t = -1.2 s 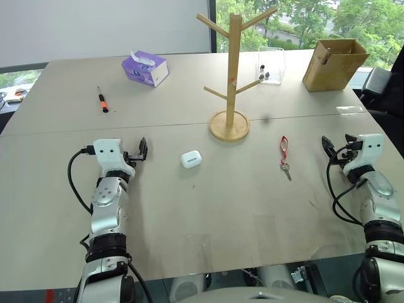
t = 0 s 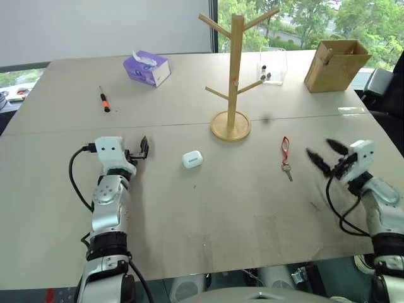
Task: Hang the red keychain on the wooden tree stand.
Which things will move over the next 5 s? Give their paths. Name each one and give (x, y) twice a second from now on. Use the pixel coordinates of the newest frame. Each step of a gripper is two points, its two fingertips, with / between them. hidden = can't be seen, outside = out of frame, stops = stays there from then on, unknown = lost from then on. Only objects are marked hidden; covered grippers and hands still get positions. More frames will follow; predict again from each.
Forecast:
white earbud case: (192, 159) (192, 159) (192, 159) (193, 158) (195, 157) (193, 152) (182, 137) hidden hidden (61, 150) (61, 150)
left gripper: (145, 136)/(116, 138) (157, 139)/(131, 136) (186, 160)/(170, 141) (193, 165)/(181, 147) (199, 164)/(191, 148) (201, 158)/(193, 144) (153, 141)/(139, 134) (81, 133)/(60, 135) (116, 124)/(85, 124) (211, 175)/(193, 152) (218, 204)/(205, 174)
right gripper: (307, 148)/(326, 139) (295, 216)/(299, 189) (294, 210)/(297, 184) (291, 210)/(296, 183) (289, 208)/(295, 182) (286, 203)/(295, 178) (282, 187)/(294, 164) (280, 171)/(295, 150) (279, 165)/(296, 147) (273, 145)/(294, 137) (275, 150)/(296, 145)

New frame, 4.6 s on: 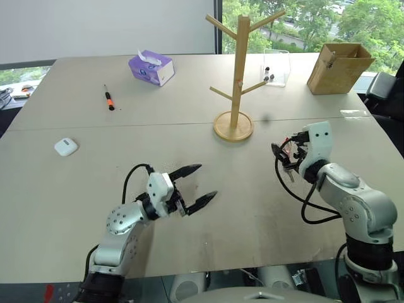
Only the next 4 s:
red keychain with key: (286, 158) (286, 158) (286, 157) (276, 131) (256, 96) (243, 94) (239, 97) (232, 96) (232, 95)
left gripper: (218, 191)/(202, 165) (218, 207)/(206, 177) (219, 210)/(207, 179) (221, 181)/(206, 152) (221, 130)/(201, 106) (218, 111)/(196, 92) (217, 108)/(194, 89) (206, 108)/(178, 96) (181, 128)/(150, 128)
right gripper: (272, 143)/(292, 136) (275, 151)/(297, 148) (280, 152)/(290, 151) (276, 130)/(280, 128) (259, 96)/(263, 92) (245, 92)/(248, 88) (243, 96)/(253, 84) (267, 105)/(289, 92) (309, 123)/(334, 123)

